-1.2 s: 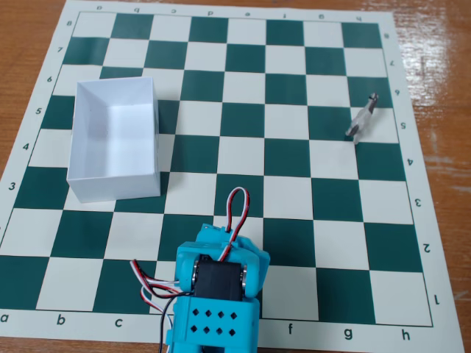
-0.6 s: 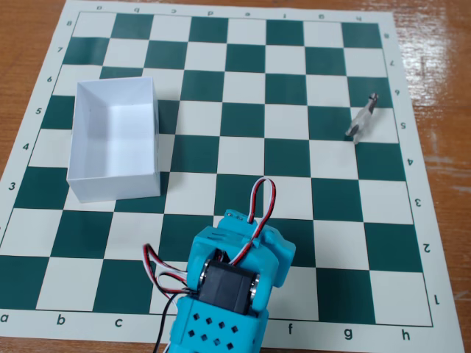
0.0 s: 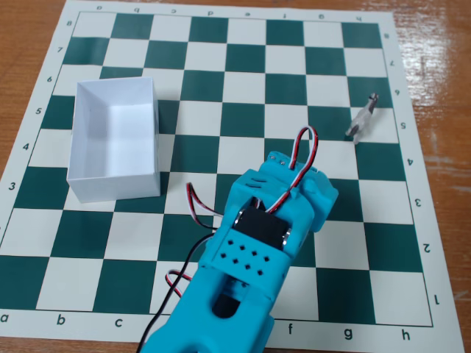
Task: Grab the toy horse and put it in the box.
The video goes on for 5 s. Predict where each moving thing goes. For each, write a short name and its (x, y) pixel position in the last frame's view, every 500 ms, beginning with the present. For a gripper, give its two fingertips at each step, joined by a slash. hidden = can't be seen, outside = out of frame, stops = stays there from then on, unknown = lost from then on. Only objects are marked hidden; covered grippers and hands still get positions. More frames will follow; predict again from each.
gripper: (283, 247)/(283, 247) (296, 245)/(296, 245) (304, 213)/(304, 213) (320, 192)/(309, 206) (334, 192)/(322, 208) (345, 190)/(333, 205) (339, 187)/(335, 192) (314, 165)/(311, 170) (237, 172)/(235, 178) (180, 220)/(181, 227) (166, 239)/(167, 245)

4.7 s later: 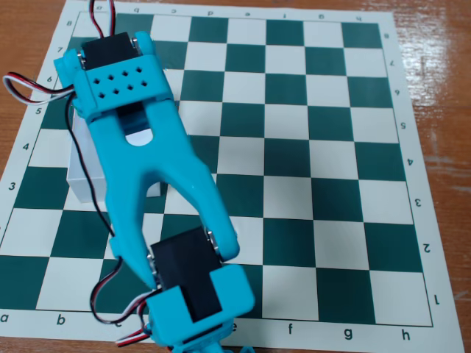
gripper: (166, 225)/(168, 232) (163, 237)/(164, 243) (152, 203)/(155, 218) (166, 199)/(168, 211) (224, 281)/(224, 281) outside outside stops

